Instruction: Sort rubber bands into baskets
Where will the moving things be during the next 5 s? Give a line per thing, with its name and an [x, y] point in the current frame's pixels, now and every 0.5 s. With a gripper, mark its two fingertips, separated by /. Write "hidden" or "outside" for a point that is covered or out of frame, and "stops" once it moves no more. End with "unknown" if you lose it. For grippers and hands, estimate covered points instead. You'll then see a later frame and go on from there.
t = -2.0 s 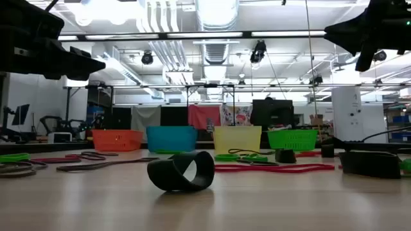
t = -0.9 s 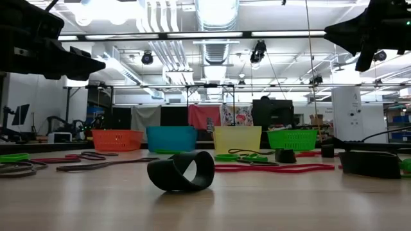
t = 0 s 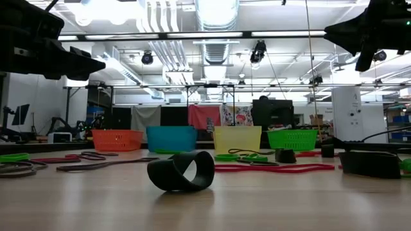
robot's left gripper: [103, 67]/[98, 65] [103, 66]/[98, 65] [103, 67]/[98, 66] [104, 24]/[100, 18] [113, 32]/[112, 27] [135, 39]/[134, 35] [144, 71]/[143, 70] [150, 83]/[150, 83] [150, 99]/[149, 98] [143, 107]/[141, 105] [123, 123]/[121, 121]
robot's right gripper: [320, 37]/[321, 40] [320, 37]/[321, 40] [320, 37]/[321, 40] [321, 35]/[322, 39] [306, 37]/[307, 39] [292, 46]/[294, 47] [280, 52]/[282, 53] [264, 59]/[264, 59] [261, 83]/[260, 83] [257, 104]/[256, 104] [260, 115]/[259, 113]

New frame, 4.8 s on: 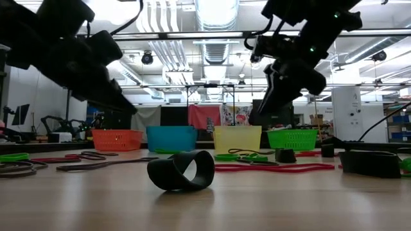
green rubber band: [254, 157] [254, 157] [254, 157] [254, 157] [254, 157] [254, 156] [249, 145] [234, 122] [219, 99] hidden hidden
wide black rubber band: [285, 156] [285, 156] [285, 156] [285, 156] [284, 155] [278, 155] [273, 155] stops
robot's left gripper: [133, 112]/[131, 110] [122, 122]/[119, 119] [117, 116]/[115, 115] [123, 110]/[122, 109] [124, 110]/[123, 108] [125, 109]/[124, 108] [128, 104]/[128, 103] [129, 104]/[128, 102] [138, 83]/[138, 81] [140, 73]/[139, 72] [140, 74]/[139, 73]
robot's right gripper: [261, 115]/[260, 114] [250, 111]/[250, 109] [246, 136]/[245, 132] [252, 143]/[250, 139] [258, 164]/[255, 158] [257, 166]/[255, 163] [254, 156]/[254, 156] [245, 137]/[245, 137] [227, 96]/[227, 96] [227, 86]/[227, 86] [231, 108]/[232, 108]

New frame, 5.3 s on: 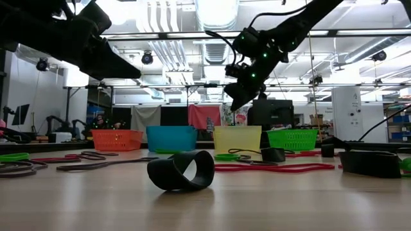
thin dark rubber band: [96, 155] [96, 155] [96, 155] [96, 155] [96, 155] [96, 155] [97, 155] [97, 155] [102, 148] [112, 134] [126, 114]
robot's left gripper: [140, 75]/[139, 74] [139, 75]/[139, 73] [127, 75]/[124, 70] [88, 122]/[85, 121] [99, 141]/[94, 145] [95, 152]/[86, 158] [92, 156]/[89, 158] [94, 156]/[94, 156] [106, 138]/[106, 138] [117, 108]/[117, 108] [130, 77]/[130, 77]
robot's right gripper: [234, 109]/[235, 109] [225, 93]/[231, 92] [237, 59]/[239, 62] [241, 62]/[243, 66] [240, 62]/[242, 66] [240, 62]/[242, 66] [240, 62]/[242, 66] [245, 72]/[247, 76] [246, 75]/[249, 79] stops

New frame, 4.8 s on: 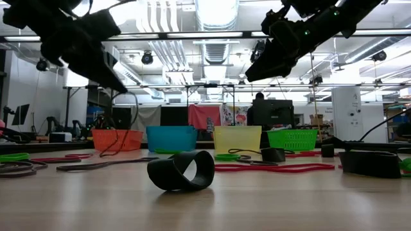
thin dark rubber band: [119, 124] [136, 98] [149, 62] [134, 82] [124, 113] [119, 129] hidden hidden hidden hidden hidden
robot's left gripper: [125, 90]/[125, 90] [137, 61]/[137, 61] [149, 31]/[149, 31] [136, 61]/[136, 61] [126, 95]/[126, 95] [119, 115]/[119, 115] [117, 119]/[119, 119] [122, 112]/[127, 114] [141, 89]/[139, 87] [148, 77]/[143, 73] [148, 58]/[144, 55]
robot's right gripper: [246, 75]/[249, 79] [246, 75]/[249, 79] [247, 75]/[248, 79] [247, 76]/[248, 79] [247, 76]/[249, 80] [247, 76]/[249, 80] [247, 77]/[249, 81] [248, 81]/[250, 85] [258, 94]/[261, 98] [268, 104]/[271, 105] [255, 120]/[258, 120]

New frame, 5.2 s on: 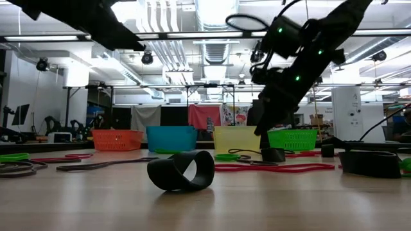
thin dark rubber band: [259, 152] [259, 152] [259, 152] [246, 135] [226, 108] [205, 80] [189, 72] [186, 77] [165, 92] [145, 108] [125, 123]
robot's left gripper: [144, 47]/[141, 44] [140, 50]/[138, 47] [143, 50]/[141, 46] [144, 55]/[143, 50] [157, 45]/[156, 39] [173, 51]/[171, 40] [178, 65]/[177, 57] [177, 57]/[177, 57] [170, 71]/[170, 71] [135, 100]/[135, 100] [119, 112]/[119, 112]
robot's right gripper: [256, 136]/[259, 134] [250, 149]/[254, 145] [248, 160]/[250, 158] [231, 129]/[231, 129] [210, 67]/[210, 67] [188, 55]/[188, 55] [179, 48]/[179, 48] [180, 51]/[181, 51] [187, 69]/[192, 73] [190, 75]/[195, 78] [191, 77]/[195, 80]

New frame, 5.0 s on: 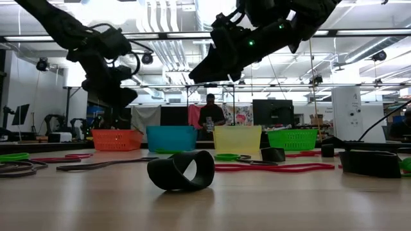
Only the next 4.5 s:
robot's left gripper: [119, 112]/[119, 112] [113, 123]/[113, 123] [129, 128]/[129, 128] [116, 129]/[116, 129] [115, 126]/[121, 128] [130, 101]/[136, 103] [142, 72]/[140, 69] [142, 69]/[140, 69] [142, 71]/[141, 72] [142, 76]/[142, 77]
robot's right gripper: [191, 77]/[195, 80] [191, 78]/[196, 81] [192, 80]/[196, 82] [193, 83]/[198, 86] [194, 85]/[198, 88] [202, 97]/[206, 100] [221, 108]/[221, 107] [228, 119]/[228, 118] [184, 131]/[189, 129] [176, 152]/[183, 148]

